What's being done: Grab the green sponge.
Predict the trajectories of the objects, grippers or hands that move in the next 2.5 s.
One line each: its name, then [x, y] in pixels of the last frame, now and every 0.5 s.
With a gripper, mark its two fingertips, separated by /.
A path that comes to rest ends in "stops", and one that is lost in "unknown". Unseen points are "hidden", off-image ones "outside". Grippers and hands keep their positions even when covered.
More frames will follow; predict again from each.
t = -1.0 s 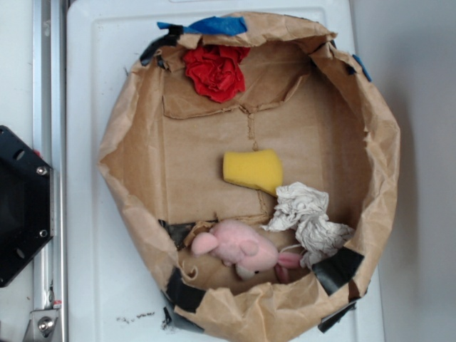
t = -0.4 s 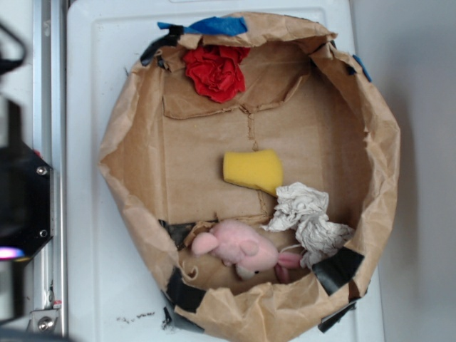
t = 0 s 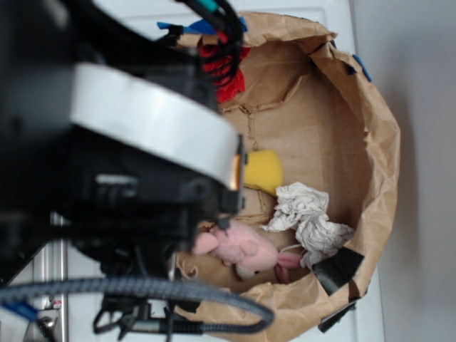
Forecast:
robot's right gripper: [175, 124]/[172, 228] [175, 124]/[171, 228] [235, 111]/[233, 195] [250, 110]/[243, 177] [249, 131]/[240, 183] [245, 139]/[239, 173]

